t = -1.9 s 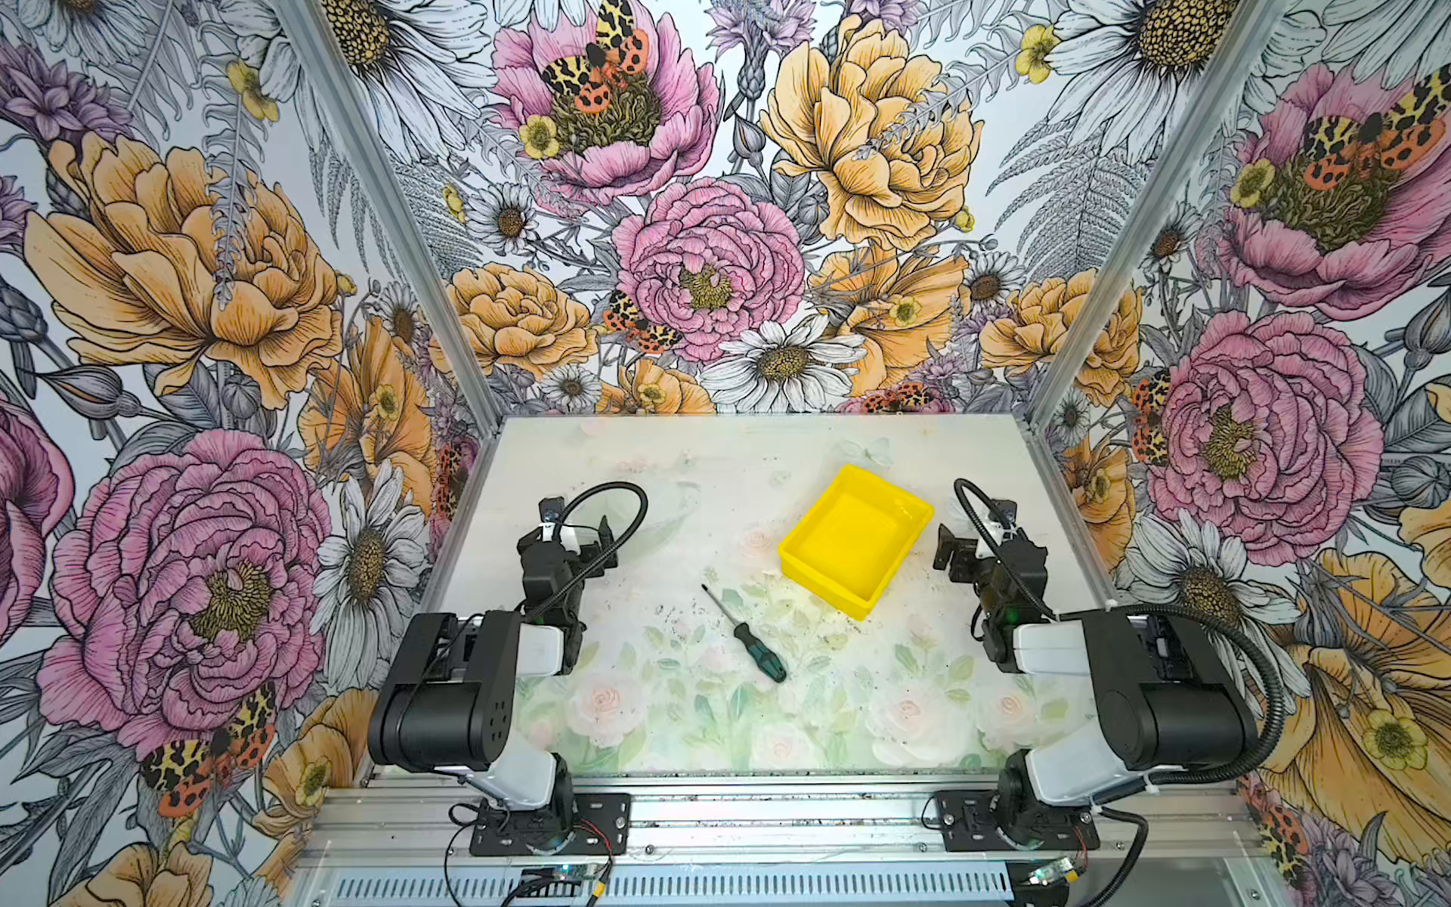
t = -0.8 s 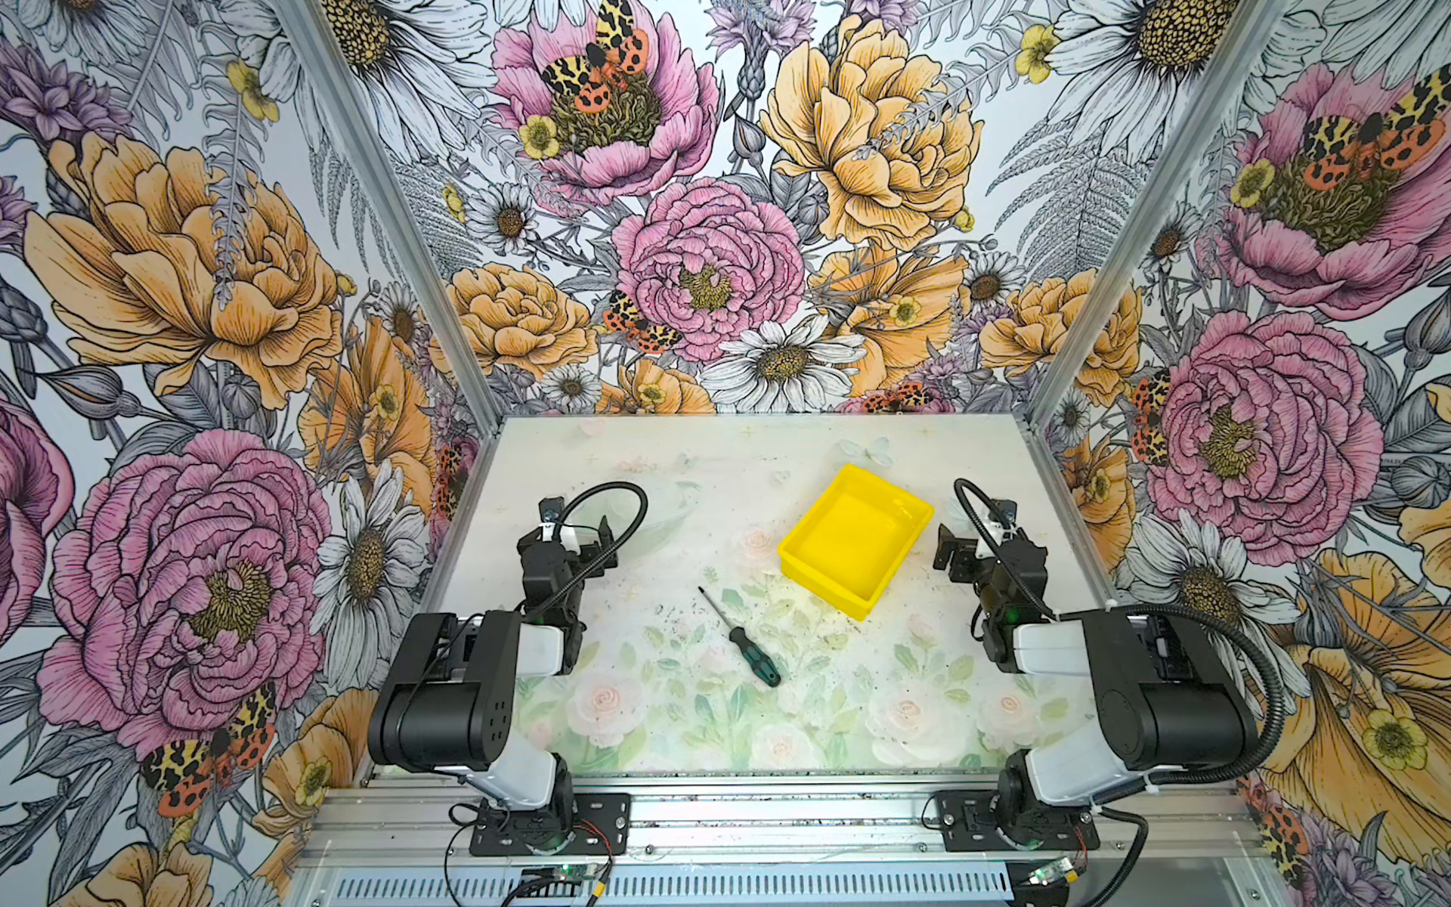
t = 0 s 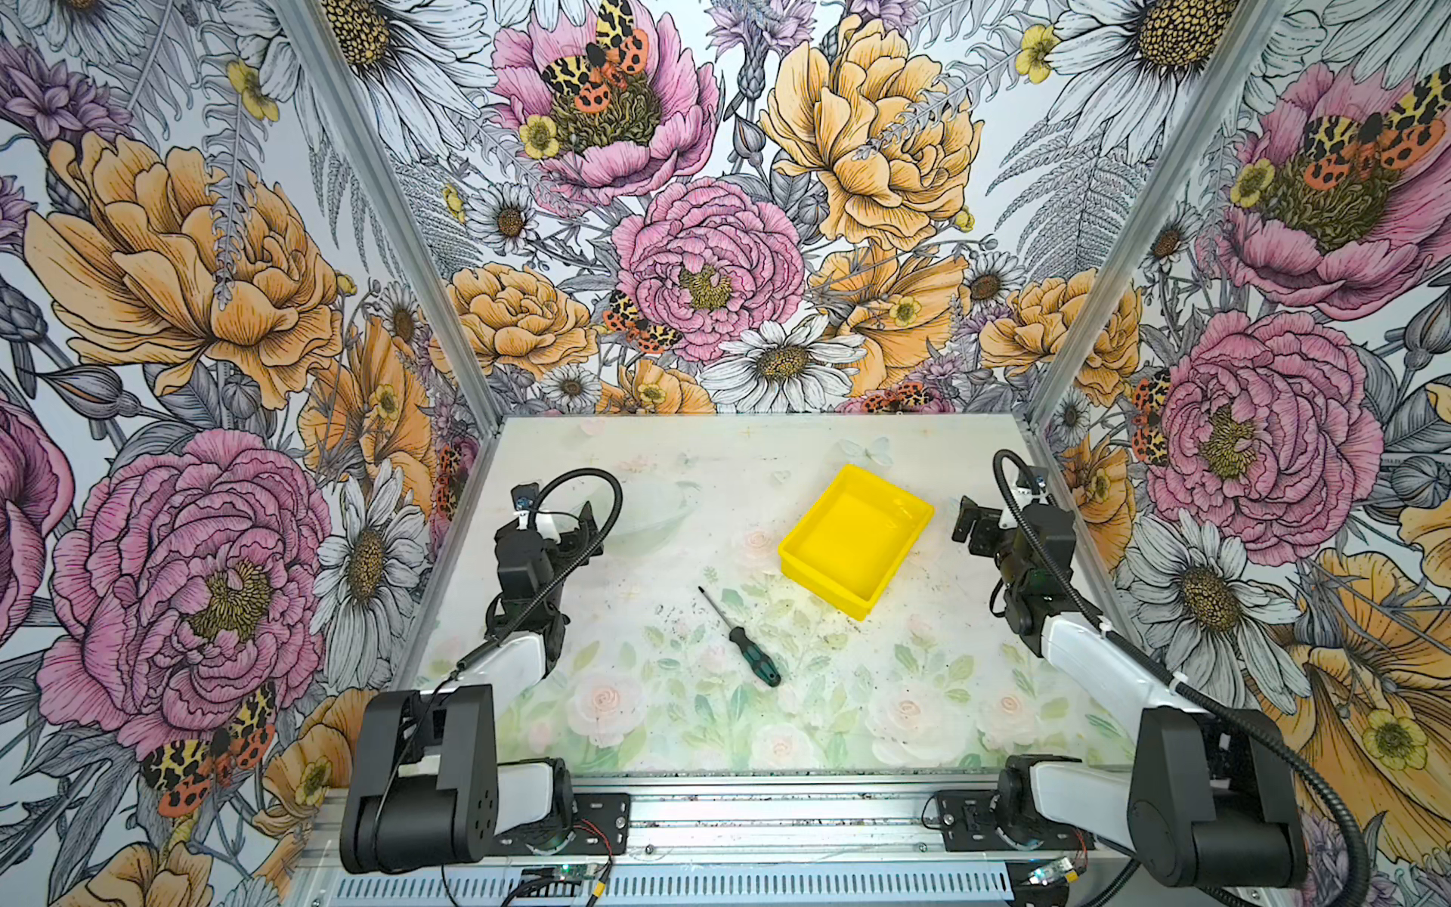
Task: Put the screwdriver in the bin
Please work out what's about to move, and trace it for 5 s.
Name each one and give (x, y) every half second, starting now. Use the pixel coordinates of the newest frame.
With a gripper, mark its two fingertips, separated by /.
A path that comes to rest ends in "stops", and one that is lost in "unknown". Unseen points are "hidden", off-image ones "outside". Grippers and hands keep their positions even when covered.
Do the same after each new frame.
green and black screwdriver: (744, 642) (744, 642) (744, 642) (744, 642) (744, 642) (744, 642) (744, 641) (746, 635) (748, 629) (780, 571) (824, 518)
left gripper: (542, 508)/(589, 501) (549, 503)/(596, 499) (617, 526)/(651, 542) (666, 574)/(703, 587) (682, 609)/(718, 625) (678, 615)/(714, 633) (677, 616)/(714, 632) (675, 613)/(711, 628) (672, 611)/(708, 624) (680, 596)/(716, 607) (722, 579)/(755, 592)
right gripper: (964, 497)/(1004, 503) (932, 519)/(970, 517) (850, 560)/(878, 544) (773, 587)/(801, 569) (735, 621)/(762, 603) (728, 641)/(756, 625) (740, 655)/(760, 641) (743, 651)/(762, 637) (745, 647)/(764, 633) (774, 591)/(794, 581) (816, 537)/(836, 534)

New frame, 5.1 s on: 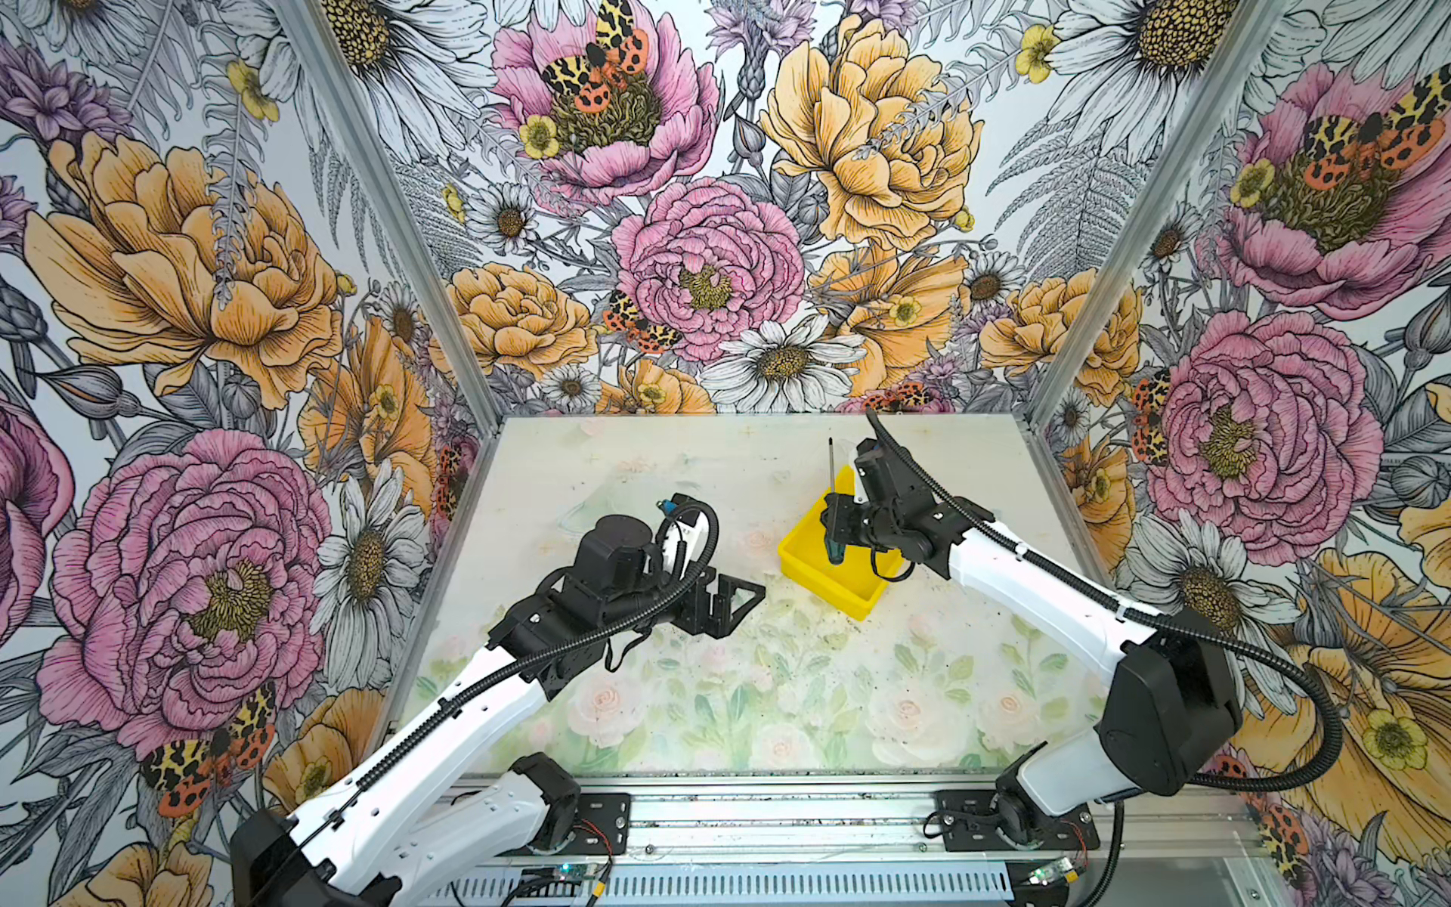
green and black screwdriver: (834, 510) (850, 508) (846, 512) (846, 527) (846, 537) stops
left gripper: (734, 576)/(766, 590) (764, 578)/(794, 592) (764, 578)/(794, 590) (764, 578)/(794, 590) (764, 578)/(794, 590) (764, 578)/(794, 590) (749, 576)/(780, 586) (675, 566)/(710, 570) (601, 555)/(640, 553) (560, 539)/(603, 536) (552, 525)/(596, 522)
right gripper: (825, 528)/(846, 526) (839, 524)/(859, 524) (834, 528)/(855, 528) (834, 540)/(855, 540) (833, 547)/(857, 547) (831, 540)/(860, 540) (839, 526)/(872, 526) (887, 537)/(922, 539) (935, 549)/(973, 553) (950, 537)/(990, 542) (948, 521)/(989, 525)

